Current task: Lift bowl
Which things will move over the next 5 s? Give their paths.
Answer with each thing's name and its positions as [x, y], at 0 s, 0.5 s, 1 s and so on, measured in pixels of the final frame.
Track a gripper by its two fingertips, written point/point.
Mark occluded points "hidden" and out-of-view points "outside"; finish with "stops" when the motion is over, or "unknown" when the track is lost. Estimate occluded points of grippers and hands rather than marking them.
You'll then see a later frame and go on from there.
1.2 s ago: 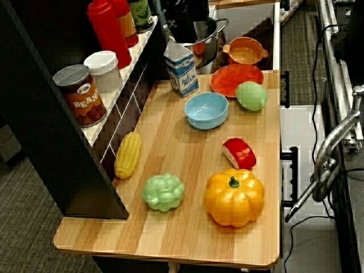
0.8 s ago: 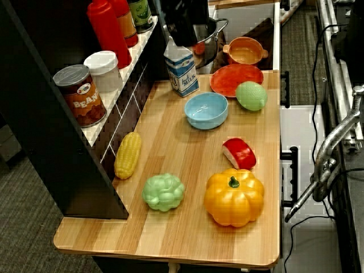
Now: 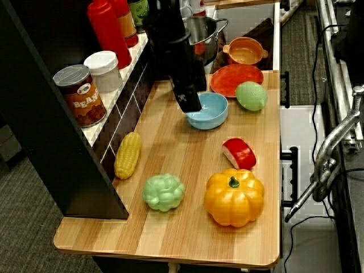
light blue bowl: [206, 111] [206, 111] [206, 111] [206, 111] [206, 111] [206, 111] [206, 111] [208, 111] [209, 111] [208, 84] [207, 56]
black robot gripper: [193, 111]/[199, 90] [202, 121]/[208, 99] [206, 127]/[211, 105] [201, 125]/[205, 104] [197, 123]/[200, 102] [199, 129]/[202, 108] [201, 135]/[204, 113] [203, 135]/[206, 118] [205, 130]/[208, 122] [201, 104]/[204, 96] [198, 77]/[200, 69]

